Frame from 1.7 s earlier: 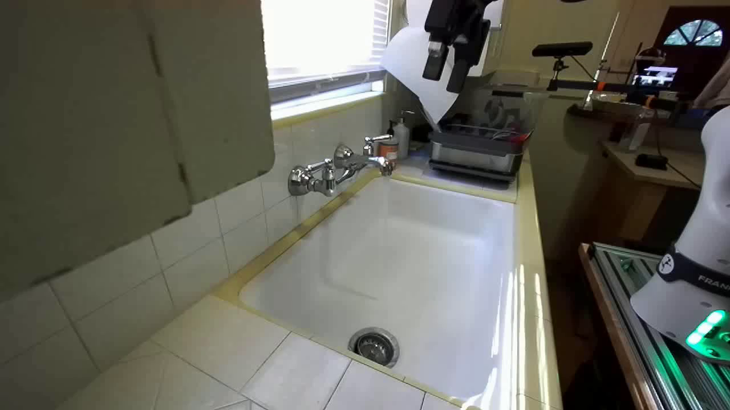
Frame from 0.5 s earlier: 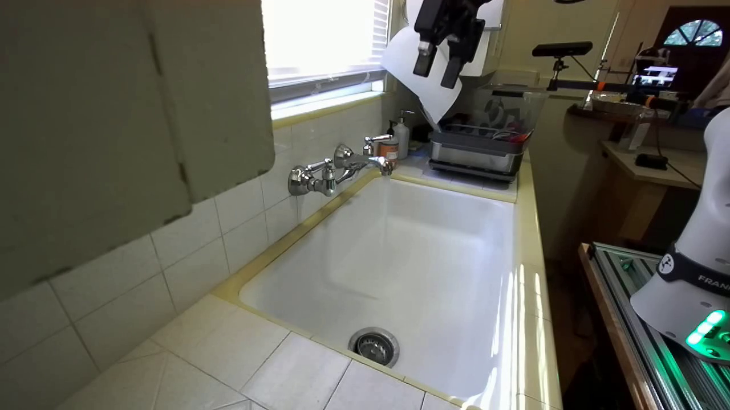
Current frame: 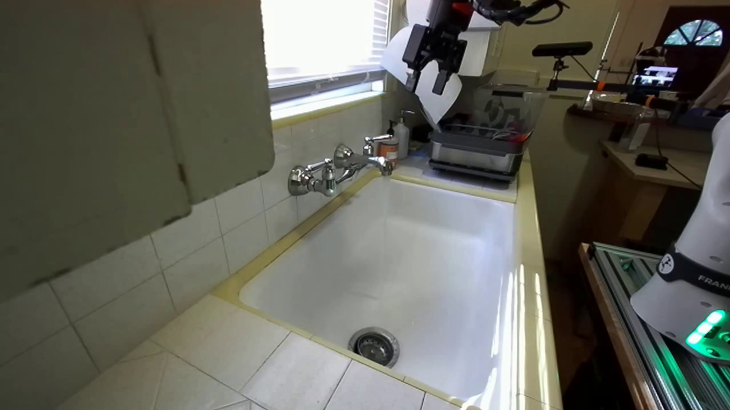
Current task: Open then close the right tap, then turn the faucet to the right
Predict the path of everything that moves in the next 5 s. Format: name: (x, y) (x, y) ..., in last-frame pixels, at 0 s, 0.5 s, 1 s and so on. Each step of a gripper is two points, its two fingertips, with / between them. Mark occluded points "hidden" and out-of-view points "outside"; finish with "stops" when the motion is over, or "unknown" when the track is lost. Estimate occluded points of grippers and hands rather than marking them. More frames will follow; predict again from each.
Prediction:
gripper: (436, 93)/(411, 92) (433, 99)/(411, 99) (434, 99)/(412, 101) (431, 106)/(411, 109) (424, 109)/(410, 114) (424, 108)/(413, 115) (419, 114)/(416, 121) (401, 126)/(402, 133) (391, 144)/(392, 150) (383, 144)/(383, 145) (382, 142)/(382, 142)

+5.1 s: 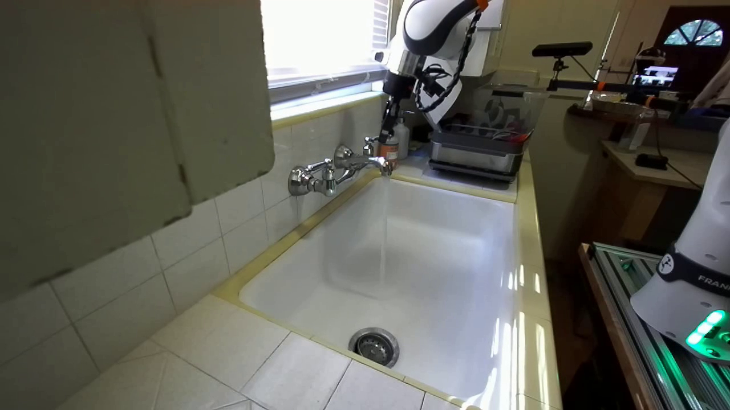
gripper: (382, 142)/(382, 142) (380, 132)/(380, 133) (376, 126)/(376, 126) (391, 122)/(391, 122) (401, 133)/(401, 133) (391, 138)/(391, 138) (385, 139)/(385, 139) (381, 139)/(381, 139) (381, 139)/(381, 139) (377, 133)/(377, 133) (382, 122)/(376, 125)

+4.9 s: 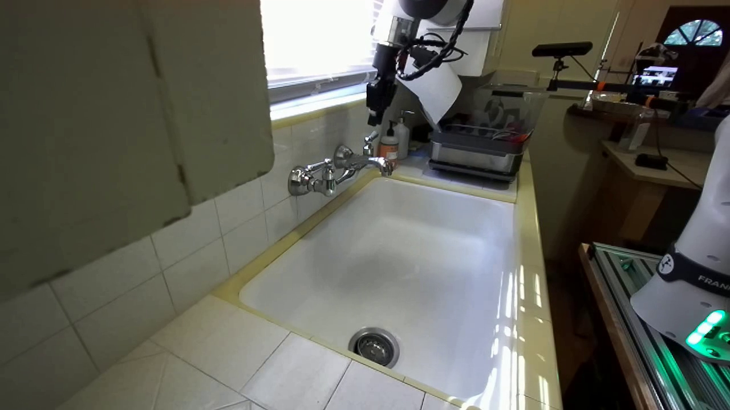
gripper: (377, 124)/(373, 126) (396, 122)/(380, 130) (398, 139)/(373, 148) (404, 153)/(377, 164) (407, 153)/(379, 164) (412, 151)/(386, 162) (420, 146)/(397, 156) (429, 139)/(408, 148) (427, 124)/(408, 130) (430, 103)/(411, 106) (433, 92)/(414, 94)

